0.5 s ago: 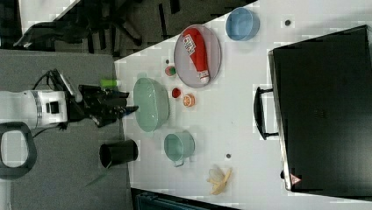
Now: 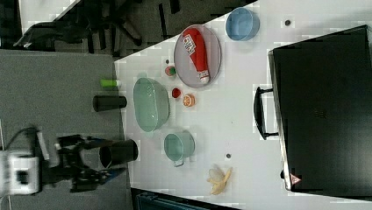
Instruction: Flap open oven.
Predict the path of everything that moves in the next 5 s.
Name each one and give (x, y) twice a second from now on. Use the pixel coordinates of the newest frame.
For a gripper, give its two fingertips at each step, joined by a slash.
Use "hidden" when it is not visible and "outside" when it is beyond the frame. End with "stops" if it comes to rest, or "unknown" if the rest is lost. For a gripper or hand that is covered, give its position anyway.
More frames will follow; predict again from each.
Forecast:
oven door with black handle: (276, 113) (276, 113) (276, 113) (276, 113) (276, 113) (276, 113) (276, 113) (274, 113) (271, 113) (268, 112) (265, 112)
black robot gripper: (113, 142)/(124, 170) (131, 142)/(138, 161) (148, 141)/(153, 152) (175, 136)/(179, 141) (209, 122)/(213, 125) (230, 118)/(235, 120) (252, 115)/(257, 114) (263, 113)/(268, 111) (260, 114)/(265, 112) (257, 114)/(262, 112) (254, 116)/(258, 115)

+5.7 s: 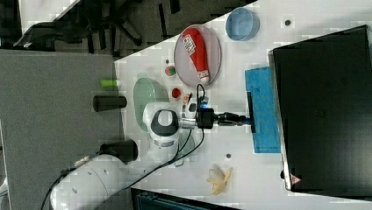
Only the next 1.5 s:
black robot gripper: (248, 120)/(252, 121) (216, 107)/(220, 109) (185, 94)/(188, 98) (167, 87)/(170, 91)

